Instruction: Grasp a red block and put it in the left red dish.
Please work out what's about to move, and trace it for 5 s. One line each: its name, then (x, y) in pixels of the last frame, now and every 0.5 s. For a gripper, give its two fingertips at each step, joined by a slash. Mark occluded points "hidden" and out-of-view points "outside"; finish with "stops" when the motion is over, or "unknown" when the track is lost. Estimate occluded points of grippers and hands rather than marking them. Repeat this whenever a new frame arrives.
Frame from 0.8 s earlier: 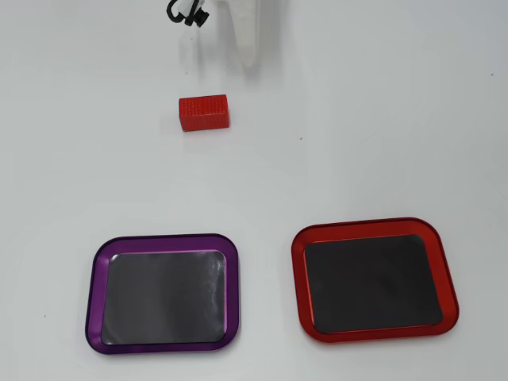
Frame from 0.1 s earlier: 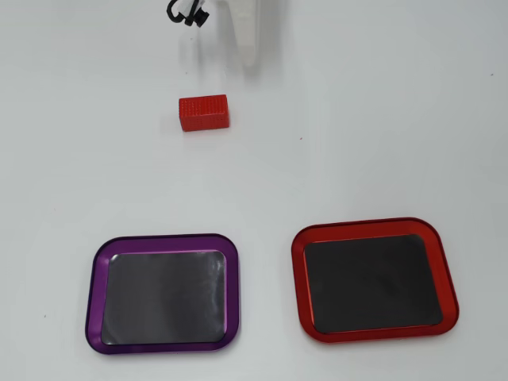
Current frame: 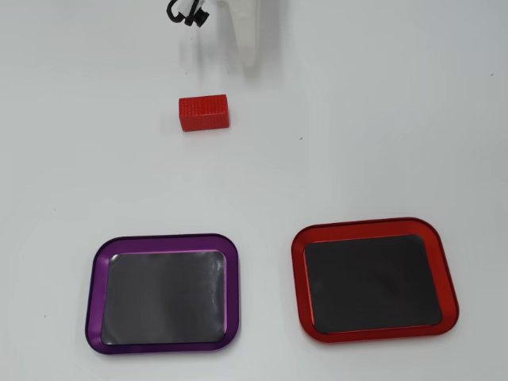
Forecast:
red block: (204, 113) (204, 113) (204, 113) (204, 113) (204, 113) (204, 109) (204, 106) (242, 52) (328, 67) (365, 160) (379, 234)
white robot gripper: (249, 67)/(248, 61) (225, 73)/(231, 62) (192, 96)/(208, 62) (184, 123)/(199, 64) (183, 141)/(196, 86) (190, 136)/(197, 94) (196, 127)/(198, 97) (234, 71)/(235, 49) (327, 84)/(318, 69) (364, 182)/(353, 156) (371, 215)/(361, 185)

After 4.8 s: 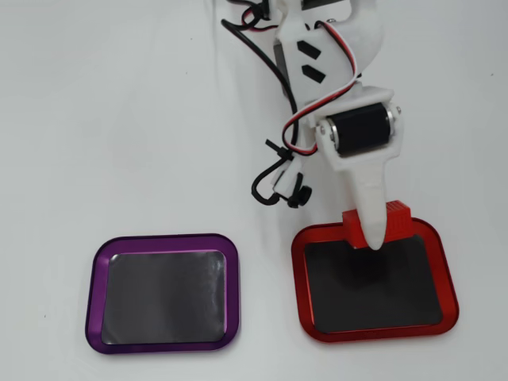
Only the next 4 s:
red block: (378, 225) (382, 248) (386, 271) (389, 289) stops
white robot gripper: (375, 249)/(366, 216) (364, 163)/(355, 139) (352, 76)/(343, 62) (343, 7)/(334, 0) outside (256, 74)/(254, 68) (256, 67)/(255, 62) stops

